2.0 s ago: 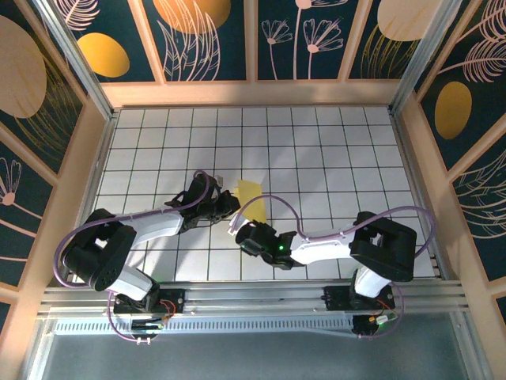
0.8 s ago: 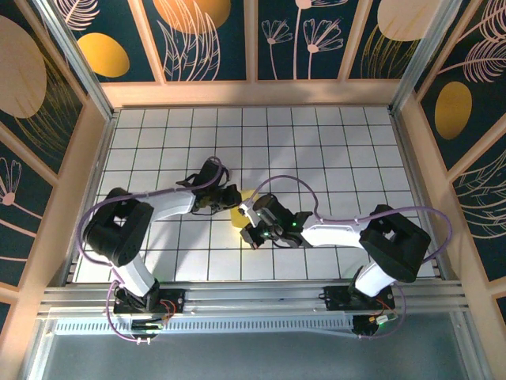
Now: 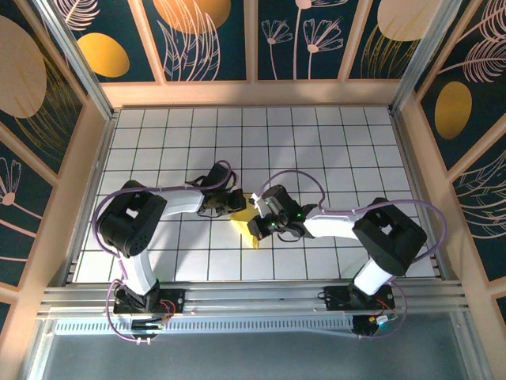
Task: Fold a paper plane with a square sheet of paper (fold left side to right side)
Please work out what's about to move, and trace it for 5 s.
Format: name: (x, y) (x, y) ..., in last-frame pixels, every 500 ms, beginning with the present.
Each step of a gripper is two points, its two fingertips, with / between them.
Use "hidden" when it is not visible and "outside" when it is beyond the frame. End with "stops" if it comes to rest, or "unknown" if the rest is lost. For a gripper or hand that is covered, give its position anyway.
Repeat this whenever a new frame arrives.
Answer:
robot's left gripper: (244, 207)/(244, 207) (242, 208)/(242, 208) (242, 208)/(242, 208) (242, 208)/(242, 208) (242, 208)/(242, 208) (239, 207)/(242, 206) (233, 205)/(233, 205) (242, 220)/(242, 220) stops
robot's right gripper: (249, 228)/(249, 228) (254, 228)/(254, 228) (254, 227)/(254, 227) (253, 226)/(253, 226) (254, 227)/(254, 227) (253, 227)/(254, 227) (253, 227)/(253, 227) (253, 227)/(253, 227) (253, 226)/(253, 226) (253, 226)/(253, 226) (256, 219)/(263, 218)

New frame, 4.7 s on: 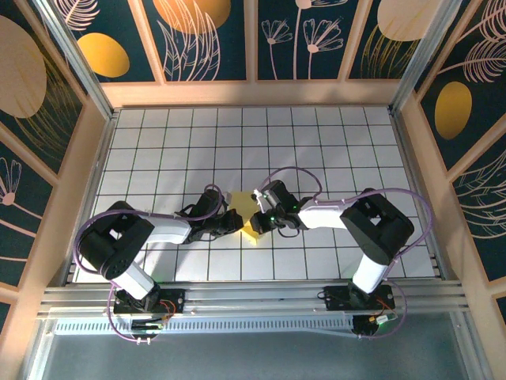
robot's right gripper: (253, 225)/(254, 225) (259, 214)/(263, 213) (251, 240)/(252, 240) (250, 240)/(251, 240) (251, 241)/(251, 241) (252, 242)/(252, 242) (253, 243)/(253, 243) (255, 246)/(255, 246) (251, 239)/(251, 239) stops

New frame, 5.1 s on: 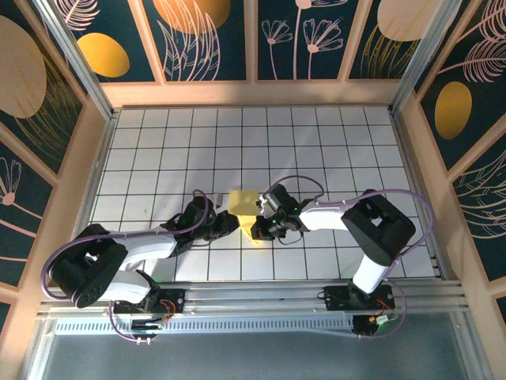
robot's left gripper: (239, 222)/(239, 222) (245, 226)/(245, 226) (246, 224)/(246, 224) (245, 221)/(245, 221) (234, 212)/(234, 212) (222, 206)/(222, 206) (240, 220)/(240, 220) stops
robot's right gripper: (254, 237)/(254, 237) (254, 237)/(254, 237) (254, 237)/(254, 237) (255, 237)/(255, 237) (255, 237)/(255, 237) (255, 236)/(255, 236) (255, 236)/(255, 236) (254, 236)/(254, 236) (256, 232)/(256, 232) (248, 229)/(248, 229) (246, 229)/(246, 229)

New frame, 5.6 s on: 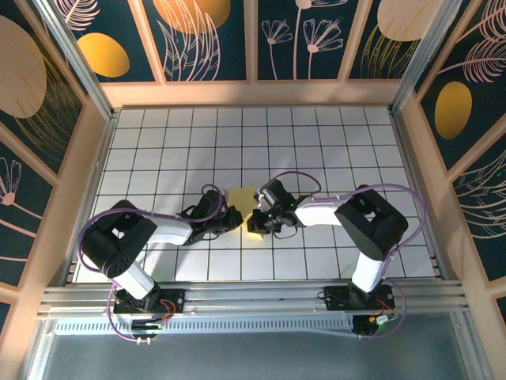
robot's left gripper: (241, 219)/(241, 219) (241, 219)/(241, 219) (244, 218)/(244, 218) (241, 215)/(248, 211) (223, 209)/(232, 203) (221, 212)/(231, 203) (228, 206)/(235, 200) (236, 199)/(236, 199) (237, 194)/(237, 194) stops
robot's right gripper: (249, 230)/(249, 230) (258, 236)/(258, 236) (272, 230)/(276, 231) (267, 214)/(278, 213) (255, 211)/(263, 209) (258, 207)/(258, 207) (259, 206)/(259, 206) (261, 203)/(268, 202) (251, 215)/(264, 210) (249, 224)/(260, 218) (255, 222)/(260, 219)

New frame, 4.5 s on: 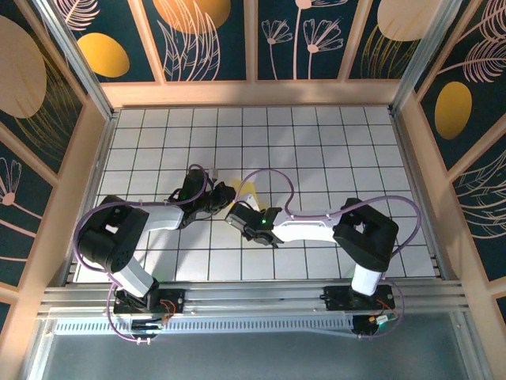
robot's left gripper: (237, 195)/(237, 195) (237, 195)/(237, 195) (237, 195)/(237, 195) (216, 188)/(225, 181) (205, 204)/(215, 197) (222, 215)/(231, 209) (229, 210)/(237, 204) stops
robot's right gripper: (249, 224)/(260, 218) (254, 222)/(260, 219) (256, 223)/(259, 222) (256, 225)/(256, 225) (253, 225)/(253, 225) (251, 229)/(251, 229) (251, 229)/(251, 229) (250, 230)/(251, 229) (247, 226)/(254, 224) (246, 215)/(253, 214) (243, 213)/(246, 213)

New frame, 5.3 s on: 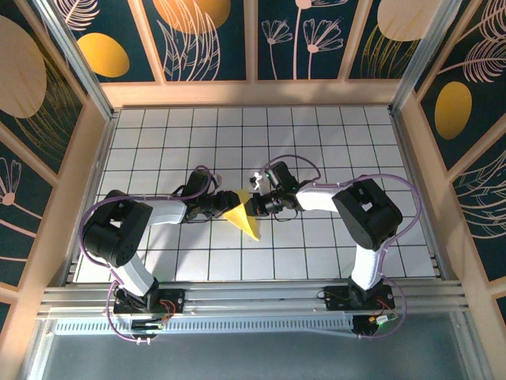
robot's left gripper: (231, 208)/(239, 203) (231, 207)/(239, 203) (231, 208)/(239, 203) (231, 207)/(239, 203) (231, 208)/(239, 203) (231, 208)/(239, 203) (231, 208)/(239, 203) (231, 208)/(239, 203) (231, 207)/(239, 202) (228, 199)/(234, 196) (241, 204)/(241, 203)

